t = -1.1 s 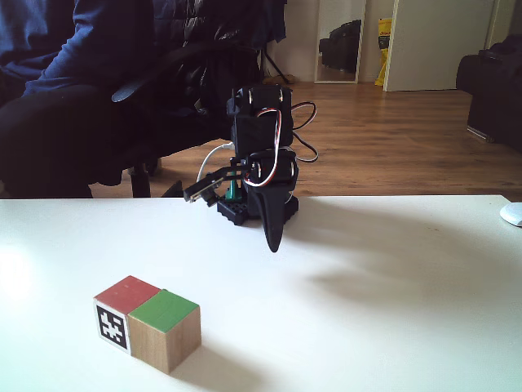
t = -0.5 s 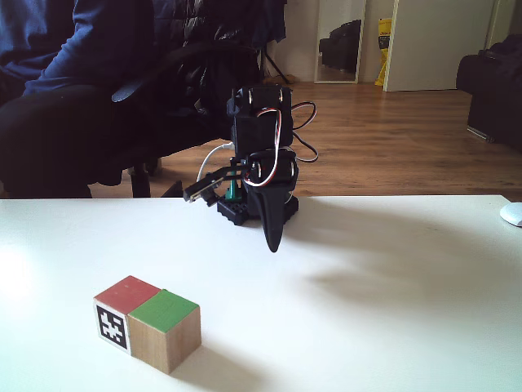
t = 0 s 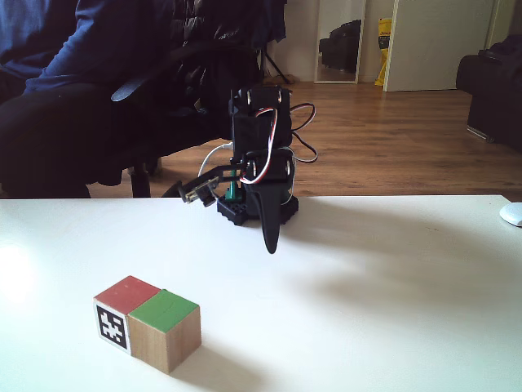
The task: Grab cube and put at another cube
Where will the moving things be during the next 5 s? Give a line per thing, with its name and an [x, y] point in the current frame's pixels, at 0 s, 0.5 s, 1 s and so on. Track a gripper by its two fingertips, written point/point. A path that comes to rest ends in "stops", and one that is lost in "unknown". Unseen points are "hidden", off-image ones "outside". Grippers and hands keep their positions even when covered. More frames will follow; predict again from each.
green-topped wooden cube: [166, 329] [166, 329] [166, 329] [166, 329] [166, 329] [166, 329] [166, 329] [167, 330] [178, 262] [151, 240] [124, 238]
gripper: [272, 251]/[272, 251] [260, 224]/[260, 224] [213, 265]/[187, 267] [217, 262]/[164, 275] [198, 296]/[136, 319] [196, 319]/[134, 350] [196, 332]/[144, 362] [193, 333]/[156, 353] [203, 275]/[166, 283] [178, 246]/[139, 251] [149, 247]/[107, 253]

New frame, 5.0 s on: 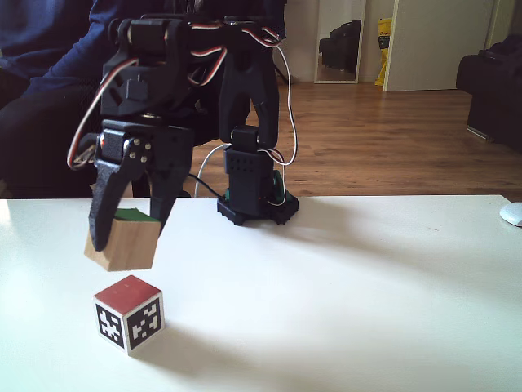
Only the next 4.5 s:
green-topped wooden cube: [122, 238] [131, 266] [135, 269] [128, 273] [121, 277] stops
gripper: [149, 247]/[107, 254] [157, 271]/[116, 283] [160, 274]/[121, 287] [156, 275]/[113, 290] [145, 270]/[76, 294] [159, 234]/[86, 255] [234, 126]/[209, 71] [252, 169]/[246, 127] [258, 243]/[258, 243] [266, 248]/[266, 248]

